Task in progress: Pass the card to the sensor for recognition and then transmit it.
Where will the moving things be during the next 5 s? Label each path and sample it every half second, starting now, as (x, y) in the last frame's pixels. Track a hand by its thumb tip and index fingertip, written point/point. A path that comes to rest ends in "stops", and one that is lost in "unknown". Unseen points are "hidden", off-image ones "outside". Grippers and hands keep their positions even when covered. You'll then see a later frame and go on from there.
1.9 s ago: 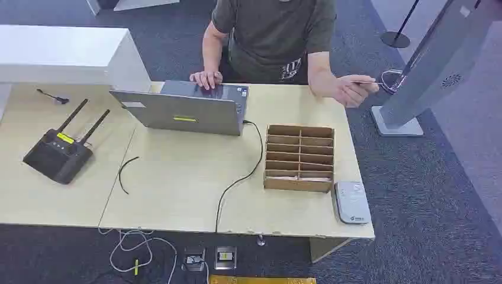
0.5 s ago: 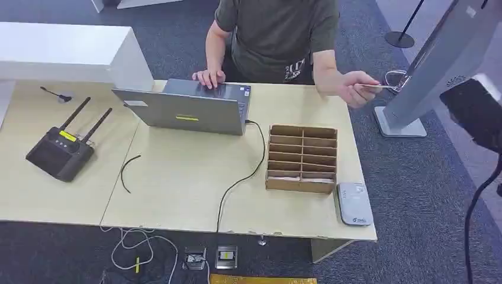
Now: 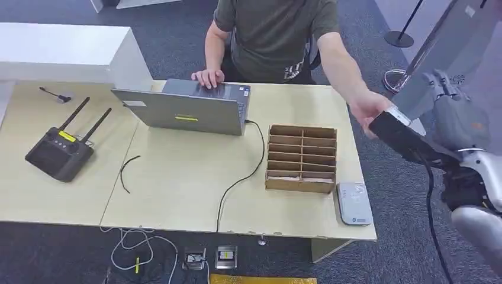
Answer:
yellow and white card: hidden (388, 143) (389, 131) (382, 150) (374, 168) (368, 184) (365, 188) (361, 183) (357, 188) (361, 186) (374, 171)
human hand on the right: (390, 115)/(384, 132) (390, 134)/(380, 139) (396, 128)/(385, 137) (359, 116)/(350, 125) (322, 104)/(315, 114) (292, 94)/(287, 105) (292, 95)/(287, 105) (291, 95)/(286, 106) (292, 95)/(287, 106) (297, 94)/(293, 104) (322, 91)/(323, 99)
right robot hand: (413, 128)/(425, 75) (392, 147)/(390, 100) (390, 137)/(387, 128) (382, 156)/(379, 147) (375, 174)/(370, 166) (368, 189)/(363, 182) (365, 193)/(361, 185) (362, 188)/(360, 181) (359, 192)/(355, 185) (362, 189)/(358, 180) (374, 175)/(369, 165)

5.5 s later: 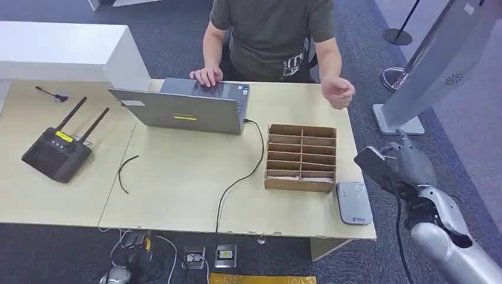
yellow and white card: (387, 156) (376, 144) (365, 137) (306, 102) (294, 97) stops
human hand on the right: (347, 88)/(353, 93) (376, 129)/(374, 139) (358, 131)/(368, 135) (315, 98)/(312, 106) (293, 99)/(296, 108) stops
right robot hand: (385, 161)/(381, 151) (374, 147)/(369, 138) (362, 142)/(355, 131) (352, 147)/(363, 112) (339, 157)/(353, 118) (331, 174)/(343, 129) (328, 189)/(339, 142) (326, 198)/(338, 146) (319, 203)/(329, 153) (313, 206)/(323, 158) (309, 203)/(318, 156)

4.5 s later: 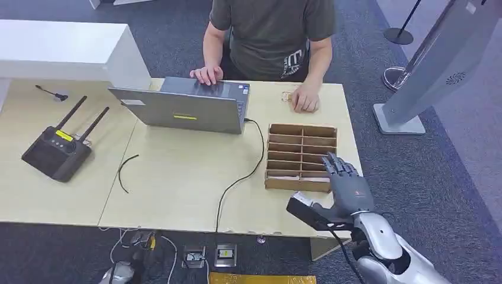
brownish card: (316, 180) (316, 180) (316, 180) (316, 180) (316, 180) (317, 180) (318, 180) (319, 176) (320, 155) (321, 133) (321, 115)
human hand on the right: (293, 99)/(296, 109) (293, 98)/(296, 109) (292, 98)/(296, 109) (292, 98)/(296, 109) (292, 98)/(296, 108) (294, 98)/(297, 108) (296, 98)/(299, 108) (300, 99)/(302, 108) (308, 102)/(313, 109) (316, 106)/(323, 110) (323, 108)/(332, 111)
right robot hand: (313, 206)/(323, 158) (309, 203)/(318, 156) (308, 201)/(316, 155) (312, 200)/(318, 155) (314, 201)/(321, 157) (316, 197)/(321, 162) (318, 191)/(320, 169) (320, 181)/(320, 170) (323, 158)/(322, 145) (325, 135)/(324, 121) (325, 115)/(326, 100)
left robot hand: (155, 248)/(151, 231) (155, 248)/(151, 231) (155, 248)/(151, 231) (155, 248)/(151, 231) (156, 247)/(152, 231) (156, 247)/(153, 231) (157, 247)/(154, 231) (159, 246)/(155, 231) (163, 246)/(159, 231) (167, 246)/(163, 231) (170, 246)/(166, 231)

